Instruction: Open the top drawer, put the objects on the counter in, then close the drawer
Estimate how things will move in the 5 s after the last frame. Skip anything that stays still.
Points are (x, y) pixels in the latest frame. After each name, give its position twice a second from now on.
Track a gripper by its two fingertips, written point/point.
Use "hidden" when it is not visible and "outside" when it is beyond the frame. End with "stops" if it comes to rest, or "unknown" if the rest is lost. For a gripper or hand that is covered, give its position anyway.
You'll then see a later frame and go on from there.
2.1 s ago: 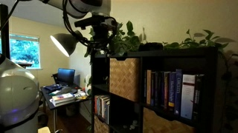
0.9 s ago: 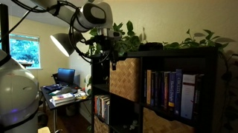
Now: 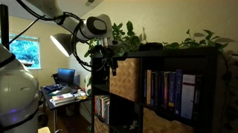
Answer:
gripper: (115, 75)/(108, 75) (114, 74)/(112, 72) (115, 69)/(116, 66) (118, 67)/(120, 61) (118, 68)/(120, 62) (118, 68)/(119, 62) (118, 66)/(120, 60) (119, 64)/(120, 58) (119, 67)/(120, 61) (119, 67)/(120, 61) (116, 67)/(116, 61)

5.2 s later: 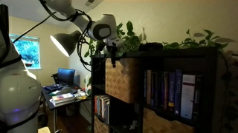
gripper: (115, 67)/(115, 61) (114, 67)/(113, 62) (114, 65)/(112, 61) (114, 62)/(111, 59) (116, 55)/(112, 54) (124, 52)/(117, 51) (123, 52)/(117, 52) (130, 48)/(122, 48) (138, 43)/(129, 45) (145, 46)/(134, 48) (143, 49)/(133, 50)

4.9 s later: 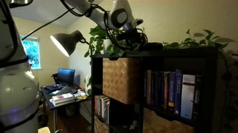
black sock: (149, 47) (149, 47) (148, 47) (142, 47) (135, 47) (133, 49) (131, 51) stops
gripper: (144, 49)/(134, 50) (142, 51)/(135, 51) (139, 50)/(137, 50) (130, 46)/(129, 47) (116, 46)/(115, 47) (113, 55)/(113, 55) (115, 60)/(114, 60) (117, 60)/(113, 60) (119, 54)/(110, 55) (127, 47)/(116, 49) (134, 47)/(124, 48)

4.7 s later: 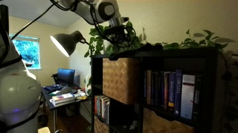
black sock: (131, 52) (131, 52) (131, 52) (131, 51) (129, 51) (122, 52) (119, 54) (117, 56) (115, 58) stops
gripper: (130, 47)/(120, 48) (136, 48)/(126, 49) (137, 50)/(127, 52) (135, 51)/(129, 52) (132, 51)/(131, 51) (125, 53)/(124, 53) (120, 58)/(118, 59) (123, 56)/(117, 57) (131, 48)/(121, 50) (141, 43)/(131, 46) (145, 45)/(135, 47)

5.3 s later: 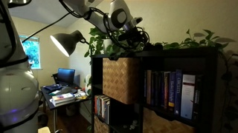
black sock: (154, 47) (154, 47) (154, 47) (153, 47) (150, 47) (142, 48) (132, 48) (128, 49) (128, 50) stops
gripper: (146, 47)/(136, 49) (147, 49)/(138, 51) (145, 51)/(140, 52) (143, 51)/(142, 52) (139, 51)/(137, 52) (127, 47)/(126, 47) (119, 45)/(118, 45) (116, 49)/(114, 49) (116, 54)/(115, 54) (118, 57)/(116, 57) (121, 52)/(116, 53)

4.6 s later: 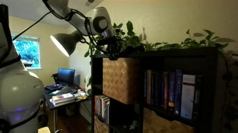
black sock: (128, 51) (128, 51) (128, 51) (128, 51) (127, 51) (125, 52) (120, 53) (116, 57) stops
gripper: (118, 57)/(116, 57) (122, 50)/(116, 51) (131, 43)/(122, 46) (136, 48)/(127, 50) (136, 50)/(130, 51) (131, 50)/(129, 51) (121, 51)/(120, 51) (119, 59)/(118, 59) (120, 57)/(116, 57) (118, 52)/(110, 52) (113, 55)/(107, 55)

